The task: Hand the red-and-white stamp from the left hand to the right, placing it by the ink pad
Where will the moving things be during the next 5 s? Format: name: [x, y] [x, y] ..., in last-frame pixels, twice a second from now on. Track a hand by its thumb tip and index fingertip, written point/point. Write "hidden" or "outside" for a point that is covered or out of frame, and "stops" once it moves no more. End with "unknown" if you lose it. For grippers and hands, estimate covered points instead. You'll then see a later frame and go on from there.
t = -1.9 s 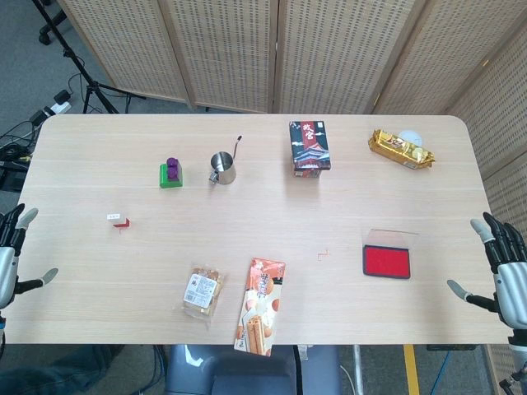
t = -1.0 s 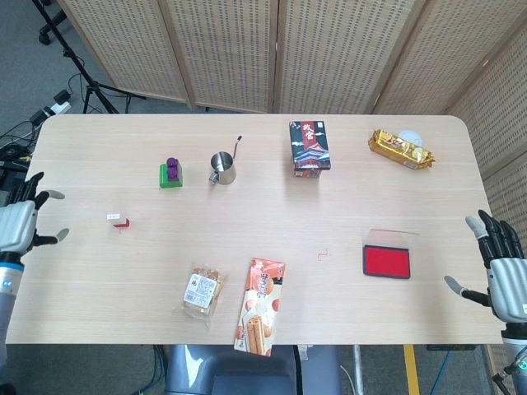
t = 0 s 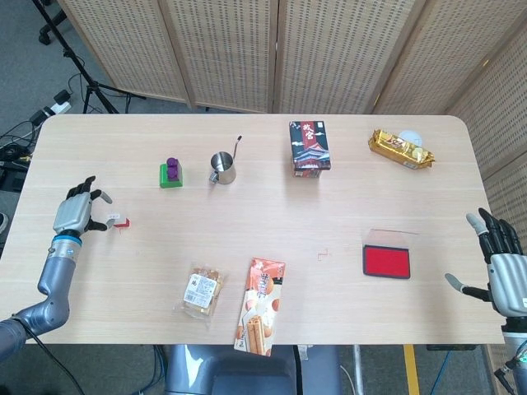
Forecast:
red-and-white stamp: [119, 221] [119, 221] [121, 219] [148, 214] [206, 213] [246, 228] stops
left robot hand: [114, 220]/[111, 202] [117, 223]/[114, 211] [119, 221]/[118, 213] [145, 216]/[145, 210] [203, 215]/[204, 208] [246, 228]/[246, 221] [249, 231]/[251, 219] [239, 230]/[244, 199] [191, 204]/[191, 156] [125, 200]/[114, 141] [64, 220]/[39, 161]
right robot hand: [445, 275]/[467, 215] [446, 275]/[468, 215] [447, 275]/[469, 215] [448, 275]/[471, 215] [452, 274]/[477, 214] [460, 270]/[490, 209] [462, 268]/[492, 207] [462, 268]/[492, 207] [456, 270]/[484, 209] [432, 264]/[448, 204] [363, 246]/[360, 187]

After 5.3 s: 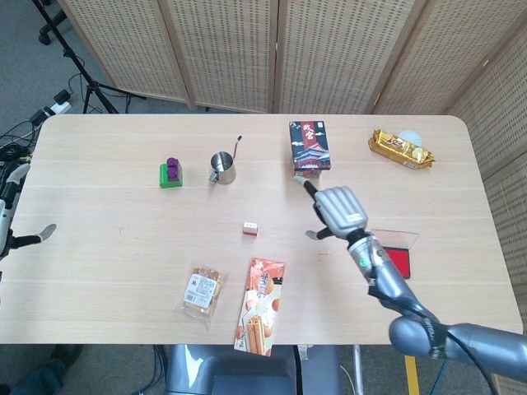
red-and-white stamp: [250, 229] [250, 229] [250, 229] [250, 229] [250, 228] [250, 225] [305, 232] [369, 242] [387, 251] [385, 261] [386, 263]
left robot hand: [55, 225]/[30, 165] [59, 225]/[38, 167] [57, 223]/[35, 166] [57, 223]/[35, 166] [56, 223]/[35, 167] [58, 224]/[38, 167] [64, 228]/[47, 171] [67, 232]/[51, 174] [68, 233]/[52, 176] stops
right robot hand: [306, 233]/[296, 177] [259, 239]/[252, 207] [255, 235]/[249, 210] [254, 230]/[253, 214] [253, 229]/[254, 219] [256, 227]/[254, 219] [312, 234]/[310, 226] [377, 245]/[376, 236] [396, 254]/[395, 245] [394, 264]/[392, 255] [394, 267]/[393, 258]

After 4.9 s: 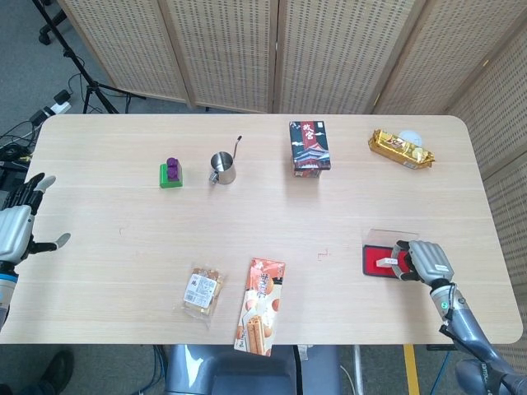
red-and-white stamp: [386, 263] [384, 263] [353, 238] [318, 245] [321, 251] [322, 254] [323, 258] [326, 263] [332, 269] [337, 276] [341, 277]
right robot hand: [394, 267]/[394, 258] [392, 267]/[390, 258] [365, 242]/[363, 233] [327, 248]/[325, 240] [330, 253]/[327, 245] [331, 256]/[329, 248] [330, 257]/[328, 249] [333, 259]/[329, 252] [337, 265]/[333, 257] [343, 271]/[339, 264] [347, 272]/[341, 266]

